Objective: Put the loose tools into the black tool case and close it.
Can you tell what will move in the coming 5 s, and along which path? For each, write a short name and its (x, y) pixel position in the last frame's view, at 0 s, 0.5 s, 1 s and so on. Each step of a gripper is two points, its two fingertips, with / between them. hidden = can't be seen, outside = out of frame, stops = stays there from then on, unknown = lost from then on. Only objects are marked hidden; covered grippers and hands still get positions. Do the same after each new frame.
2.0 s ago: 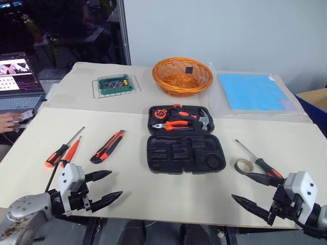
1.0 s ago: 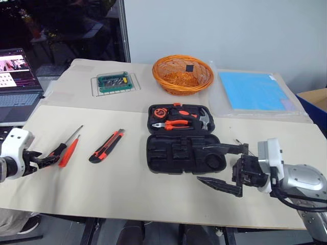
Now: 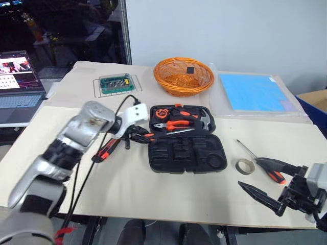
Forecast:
black tool case: (186, 140) (187, 139) (186, 138) (186, 138) (182, 138) (184, 138) (185, 138) (184, 138) (183, 138) (182, 138) (180, 139)
black and orange screwdriver: (164, 135) (176, 139) (179, 138) (178, 137) (174, 137) (176, 138) (177, 137) (177, 138) (176, 138) (175, 138) (173, 139)
black and orange screwdriver: (263, 163) (264, 164) (265, 165) (265, 165) (260, 162) (263, 163) (265, 164) (249, 160) (222, 153) (195, 145) (188, 145)
left gripper: (152, 134)/(155, 140) (166, 137)/(166, 142) (172, 127)/(171, 132) (180, 127)/(180, 129) (179, 136)/(179, 139) (171, 139)/(175, 158) (174, 142)/(177, 168) (164, 145)/(169, 170) (147, 147)/(155, 169) (130, 149)/(140, 169) (128, 146)/(137, 165)
right gripper: (254, 159)/(238, 182) (256, 152)/(235, 174) (257, 147)/(234, 170) (260, 146)/(236, 165) (268, 146)/(242, 160) (284, 160)/(264, 170) (275, 164)/(265, 171) (256, 160)/(251, 165) (230, 152)/(227, 157) (204, 144)/(203, 149) (188, 133)/(185, 140)

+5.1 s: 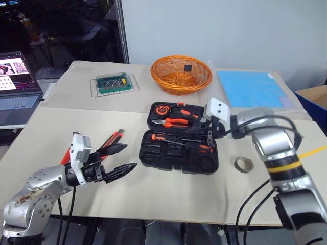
red voltage tester pen: (69, 152) (66, 156) (71, 152) (83, 144) (101, 133) (154, 139) (169, 146) (168, 147) (168, 146) stops
roll of tape: (244, 165) hidden (245, 167) hidden hidden (249, 169) stops
left gripper: (128, 145)/(137, 164) (121, 142)/(132, 159) (76, 136)/(96, 141) (80, 137)/(93, 141) (96, 135)/(100, 139) (147, 138)/(148, 144) (163, 144)/(163, 148) (163, 144)/(162, 149) (165, 143)/(163, 149) (175, 148)/(174, 150) (176, 145)/(175, 147)
right gripper: (185, 131)/(182, 138) (185, 148)/(183, 150) (180, 130)/(175, 139) (186, 141)/(181, 161) (192, 146)/(186, 173) (231, 150)/(220, 177) (252, 152)/(236, 177) (250, 152)/(234, 178) (248, 152)/(233, 178) (247, 152)/(231, 177) (246, 151)/(229, 176)

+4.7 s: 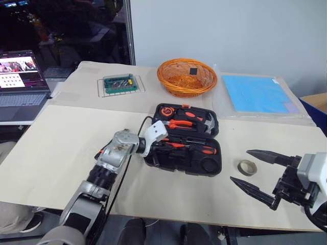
orange and black utility knife: (112, 145) hidden hidden hidden (112, 145) (112, 145) (111, 146) (116, 144) (132, 140) (147, 135) (170, 151)
left gripper: (177, 147)/(176, 149) (175, 143)/(174, 146) (173, 140)/(173, 142) (175, 134)/(174, 137) (174, 142)/(174, 144) (172, 146)/(172, 148) (172, 143)/(171, 145) (167, 142)/(167, 145) (156, 138)/(157, 145) (146, 134)/(148, 145) (165, 146)/(163, 158)
right gripper: (246, 152)/(230, 177) (245, 151)/(229, 176) (244, 151)/(228, 176) (244, 151)/(228, 176) (244, 150)/(228, 175) (243, 150)/(228, 176) (244, 149)/(228, 175) (242, 147)/(227, 173) (241, 148)/(226, 174) (239, 148)/(226, 175) (253, 153)/(240, 182)

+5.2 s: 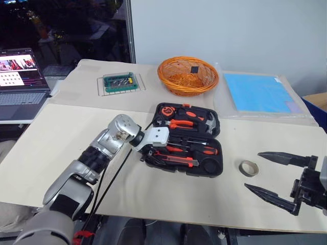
roll of tape: (249, 168) (248, 168) (248, 168) (247, 168) (247, 168) (248, 167) (212, 152) (212, 164) (211, 166) (209, 166) (206, 165)
left gripper: (169, 153)/(166, 164) (168, 151)/(163, 166) (173, 150)/(172, 152) (170, 156)/(170, 161) (177, 143)/(179, 161) (180, 144)/(182, 167) (162, 152)/(163, 176) (150, 152)/(154, 174) (142, 124)/(150, 138) (159, 113)/(159, 116) (154, 111)/(155, 114)
right gripper: (258, 154)/(244, 184) (255, 154)/(242, 184) (251, 150)/(238, 180) (251, 157)/(237, 182) (248, 164)/(237, 177) (244, 162)/(242, 167) (206, 154)/(204, 159) (209, 163)/(207, 170) (199, 147)/(196, 155) (205, 117)/(205, 120) (211, 117)/(211, 120)

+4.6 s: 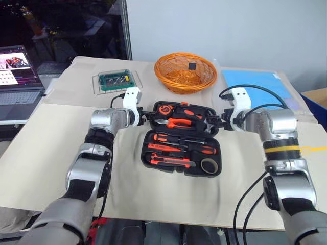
black tool case: (182, 139) (180, 135) (179, 131) (175, 145) (172, 154) (170, 141) (163, 125) stops
red voltage tester pen: (166, 148) (162, 147) (159, 146) hidden hidden hidden hidden hidden hidden hidden hidden
orange and black utility knife: (171, 161) (167, 160) (165, 160) hidden hidden hidden hidden hidden hidden hidden hidden
roll of tape: (209, 166) (205, 165) (202, 165) hidden hidden hidden hidden hidden hidden hidden hidden
left gripper: (159, 114)/(159, 117) (153, 110)/(153, 113) (148, 107)/(149, 110) (128, 130)/(129, 138) (117, 149)/(117, 162) (137, 150)/(137, 166) (145, 134)/(151, 148) (152, 137)/(156, 148) stops
right gripper: (206, 118)/(206, 121) (212, 116)/(212, 120) (218, 116)/(218, 119) (217, 152)/(216, 158) (213, 177)/(210, 184) (196, 156)/(194, 158) (192, 130)/(188, 134) (186, 137)/(172, 148) (183, 135)/(171, 144) (180, 132)/(170, 142) (180, 133)/(173, 142)

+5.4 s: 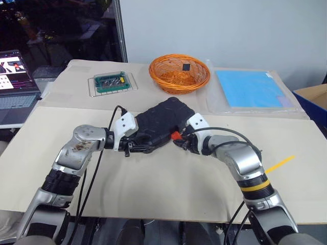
black tool case: (160, 126) (159, 125) (159, 125) (160, 126) (161, 126) (156, 125) (156, 125) (154, 126) (153, 128) stops
right gripper: (180, 135)/(173, 141) (179, 136)/(171, 141) (179, 135)/(171, 140) (178, 133)/(170, 140) (180, 137)/(178, 139) (173, 134)/(171, 136) (170, 129)/(169, 131) (166, 129)/(165, 131) (164, 130)/(163, 132) stops

